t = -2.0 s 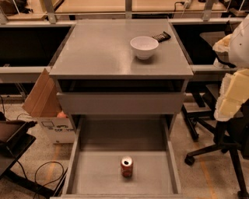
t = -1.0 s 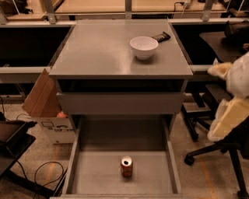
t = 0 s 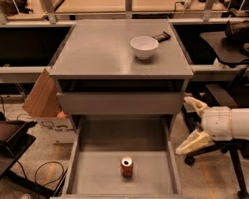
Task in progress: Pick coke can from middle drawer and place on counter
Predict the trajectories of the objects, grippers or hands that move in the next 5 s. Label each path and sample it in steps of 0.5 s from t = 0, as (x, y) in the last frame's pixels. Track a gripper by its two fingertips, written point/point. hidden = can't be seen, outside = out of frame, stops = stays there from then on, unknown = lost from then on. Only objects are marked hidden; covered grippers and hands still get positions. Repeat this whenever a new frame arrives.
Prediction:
red coke can: (127, 167) (127, 167) (127, 167) (127, 167) (127, 167) (127, 167) (127, 167) (123, 164) (114, 152) (105, 140) (98, 99)
robot gripper with yellow fingers: (184, 99)/(176, 152) (177, 104)/(170, 155) (161, 115)/(153, 162) (139, 131)/(131, 175) (132, 137)/(124, 179) (131, 142)/(123, 179) (131, 149)/(125, 176) (124, 151)/(119, 169) (114, 138)/(109, 156) (104, 125)/(100, 144) (96, 83)/(91, 101)

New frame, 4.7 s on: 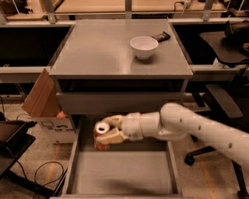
red coke can: (102, 136) (96, 81) (95, 44) (88, 29) (75, 42) (69, 53) (68, 53) (69, 53) (72, 51) stops
robot gripper with yellow fingers: (101, 120)/(96, 140) (94, 64)/(88, 82) (88, 29)/(84, 44) (77, 14)/(74, 25) (65, 28)/(61, 36) (61, 40)/(57, 47) (62, 41)/(57, 48) (62, 41)/(55, 49) (64, 39)/(51, 52) (66, 38)/(48, 54) (69, 35)/(50, 50)

